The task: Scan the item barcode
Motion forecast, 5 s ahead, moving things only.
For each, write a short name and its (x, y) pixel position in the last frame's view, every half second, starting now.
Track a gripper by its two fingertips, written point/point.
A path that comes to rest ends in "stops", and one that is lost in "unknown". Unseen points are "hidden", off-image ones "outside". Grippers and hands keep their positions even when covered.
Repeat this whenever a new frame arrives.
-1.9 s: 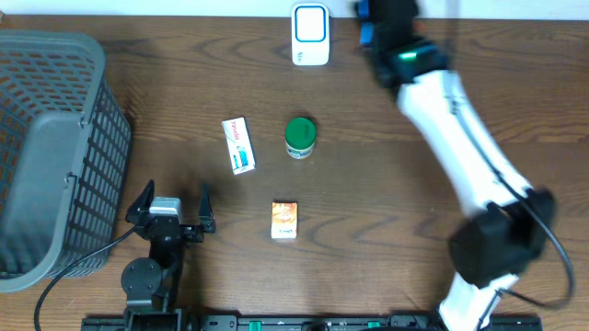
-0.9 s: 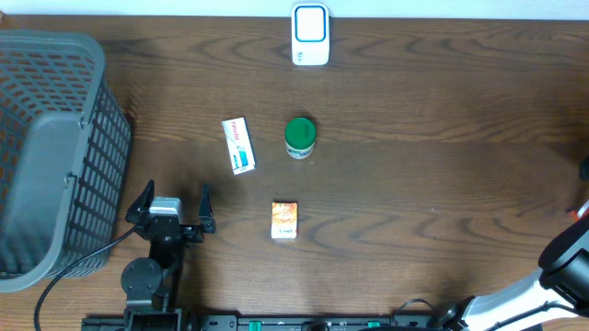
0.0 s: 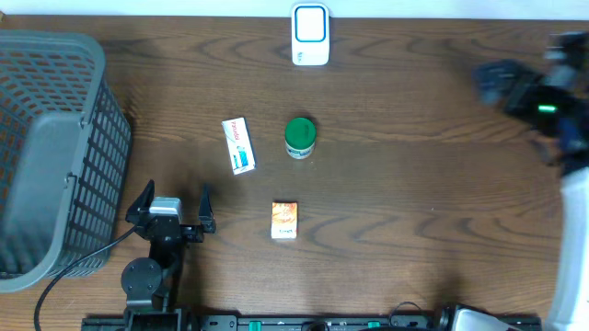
white jar with green lid: (300, 138) (300, 138) (300, 138) (300, 138) (300, 138) (300, 138) (304, 141) (309, 143) (312, 146) stops
robot's right gripper: (472, 69)/(510, 88) (333, 94)/(372, 121) (299, 96)/(331, 130) (288, 89)/(313, 129) (289, 105)/(312, 143) (288, 119)/(309, 155) (290, 140)/(303, 160) (294, 145)/(316, 157) (301, 158)/(329, 154) (300, 166)/(332, 158) (292, 138)/(334, 146)

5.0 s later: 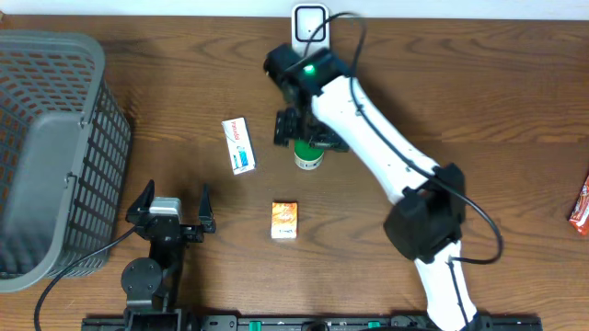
robot's right gripper: (291, 141)/(334, 148) (289, 128)/(333, 142) (290, 142)/(331, 153) (289, 143)/(328, 154) (291, 147)/(326, 156) (295, 150)/(322, 157) (291, 151)/(330, 161) (291, 151)/(330, 161) (283, 150)/(324, 158) (284, 151)/(324, 158) (291, 151)/(328, 152)

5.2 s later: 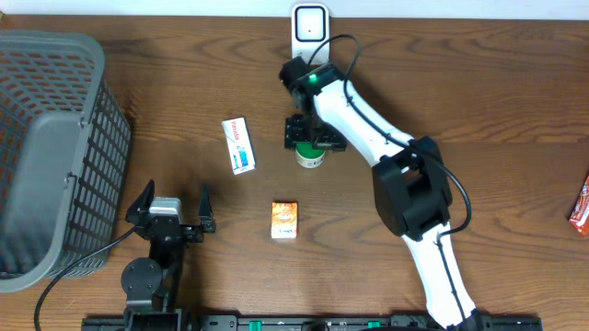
white jar with green lid: (310, 148) (311, 148) (311, 148) (312, 149) (318, 160) (324, 167) (318, 154) (300, 118) hidden hidden hidden
robot's right gripper: (296, 147)/(331, 149) (291, 153)/(326, 153) (295, 153)/(326, 152) (300, 155)/(325, 155) (306, 169)/(332, 168) (310, 175)/(339, 177) (302, 166)/(330, 169) (273, 124)/(297, 127) (280, 42)/(309, 35) outside outside

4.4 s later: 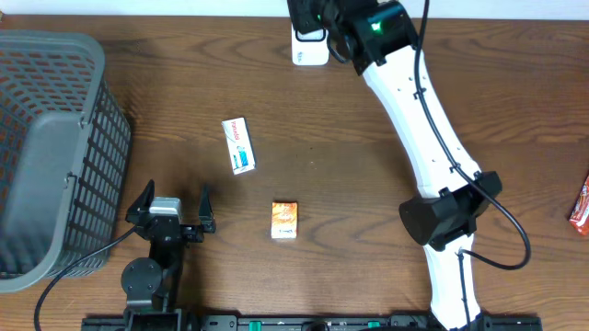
robot's right gripper: outside outside outside (299, 11)/(326, 8) (303, 25)/(328, 21) (337, 45)/(365, 39) (472, 84)/(502, 94) (545, 154)/(564, 175) (569, 152)/(587, 192) (433, 85)/(469, 115) (308, 183)/(343, 155)

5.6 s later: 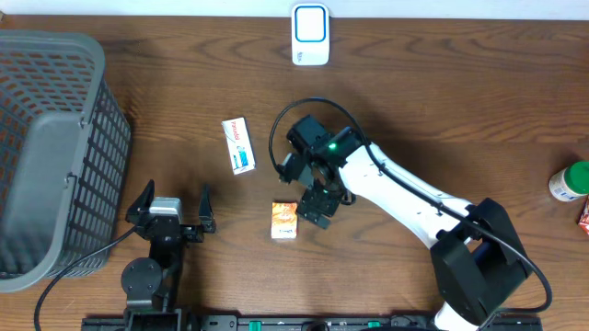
robot's right gripper: (311, 221)/(330, 184) (287, 219)/(309, 187) (275, 204)/(275, 204) (255, 221)/(255, 221) (268, 232)/(268, 232) (297, 238)/(297, 238) (261, 231)/(305, 220) (274, 217)/(319, 224) (270, 205)/(312, 219) (276, 207)/(317, 221) (276, 212)/(317, 222)

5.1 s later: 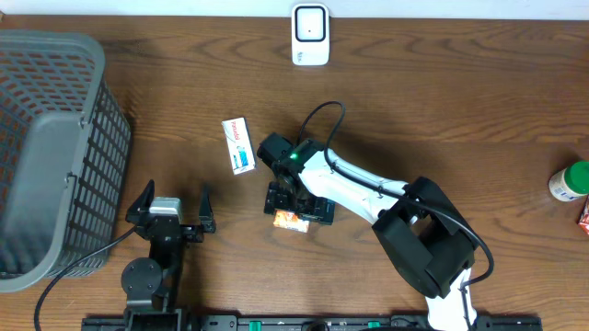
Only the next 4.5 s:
small orange box: (292, 219) (303, 220) (316, 217) (323, 207) (310, 169) (296, 132) (289, 113) (287, 107) stops
robot's right gripper: (278, 214)/(318, 222) (289, 219)/(316, 222) (294, 218)/(323, 219) (312, 217)/(343, 219) (314, 211)/(345, 216) (285, 154)/(306, 160) (284, 50)/(309, 54) (294, 6)/(322, 6) (278, 50)/(316, 43) (291, 111)/(318, 86)

